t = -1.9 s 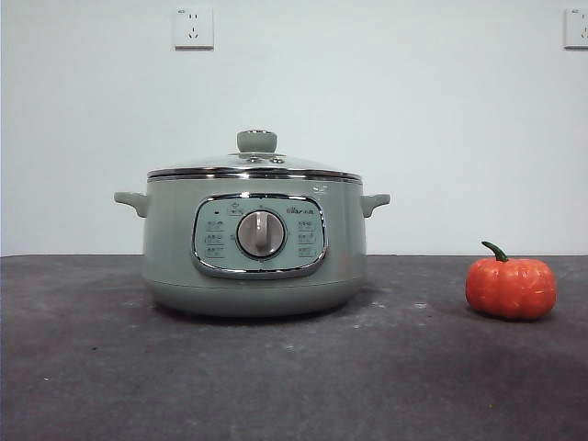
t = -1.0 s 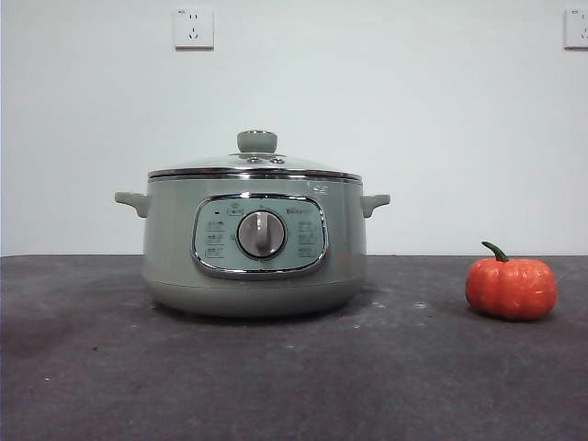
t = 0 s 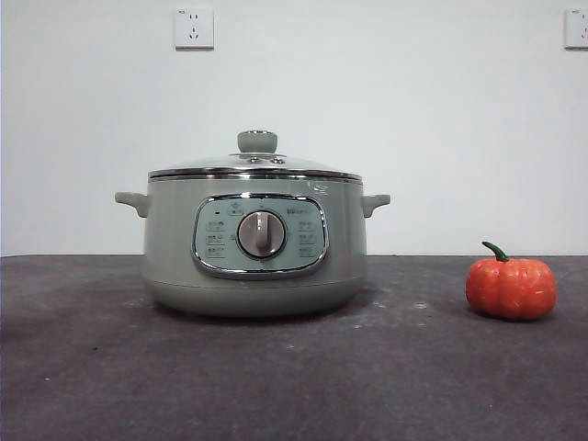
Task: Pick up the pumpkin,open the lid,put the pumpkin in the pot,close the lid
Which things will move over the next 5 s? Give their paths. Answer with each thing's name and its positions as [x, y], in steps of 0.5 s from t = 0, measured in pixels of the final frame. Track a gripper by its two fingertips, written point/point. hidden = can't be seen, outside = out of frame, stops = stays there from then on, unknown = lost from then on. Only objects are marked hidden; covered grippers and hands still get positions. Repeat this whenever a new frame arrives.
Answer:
orange pumpkin: [511, 286] [511, 286] [511, 286] [510, 287] [513, 213] [525, 74] [526, 16] [524, 15] [524, 15] [527, 19] [514, 15]
glass pot lid with green knob: [254, 159] [254, 159] [254, 159] [254, 159] [254, 159] [254, 159] [254, 159] [254, 159] [254, 159] [254, 157] [208, 90]
left gripper: outside outside outside outside outside [123, 8]/[173, 0] [200, 66]/[252, 46] [237, 140]/[290, 127] [242, 152]/[278, 147] [242, 151]/[274, 146] [198, 68]/[232, 67]
right gripper: outside [524, 94]/[584, 91] [487, 217]/[559, 214] [478, 282]/[551, 276] [489, 211]/[558, 207] outside outside outside outside outside [492, 0]/[568, 11]

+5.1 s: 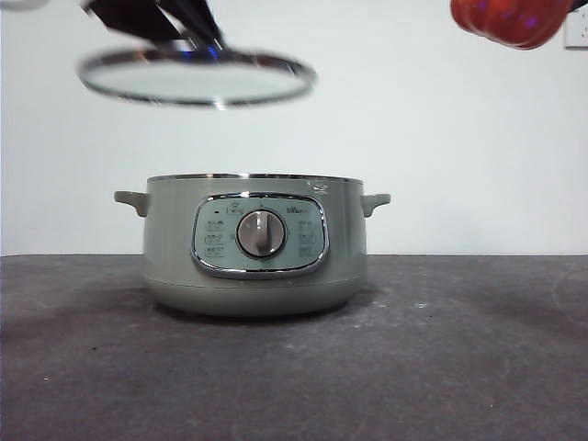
orange pumpkin: [511, 14] [356, 59] [260, 180] hidden hidden hidden hidden hidden hidden hidden hidden
glass pot lid with green knob: [197, 74] hidden hidden hidden hidden hidden [213, 44] [237, 105] [256, 154] [257, 159] [257, 159]
left gripper: [187, 49]/[222, 48] outside outside outside outside outside [200, 13]/[235, 8] [226, 83]/[258, 78] [244, 142]/[276, 137] [235, 133]/[277, 124] [224, 108]/[277, 94]
right gripper: [492, 0]/[568, 11] [337, 42]/[397, 69] [240, 183]/[291, 178] [243, 234]/[298, 230] [241, 209]/[310, 209] outside outside outside outside outside outside

